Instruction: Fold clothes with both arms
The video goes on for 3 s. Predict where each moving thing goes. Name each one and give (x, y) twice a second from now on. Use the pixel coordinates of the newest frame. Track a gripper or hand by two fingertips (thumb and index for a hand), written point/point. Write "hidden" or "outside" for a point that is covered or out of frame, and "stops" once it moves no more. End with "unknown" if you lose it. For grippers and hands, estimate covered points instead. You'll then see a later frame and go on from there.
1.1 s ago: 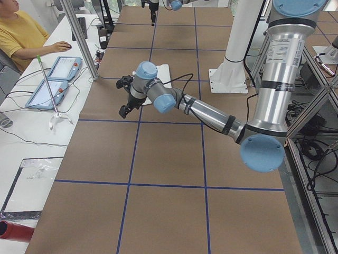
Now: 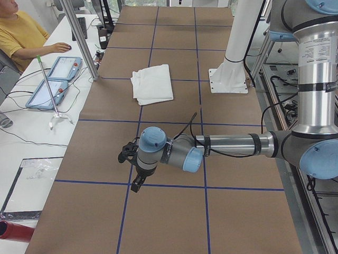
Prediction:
human hand: (66, 44)/(71, 47) (66, 44)/(71, 47) (66, 44)/(71, 47) (66, 44)/(71, 47) (65, 42)/(71, 44) (65, 37)/(70, 37) (65, 31)/(70, 31)
robot's left gripper: (140, 191)/(150, 174) (144, 188)/(152, 170) (147, 182)/(154, 164) (148, 185)/(155, 167) stops

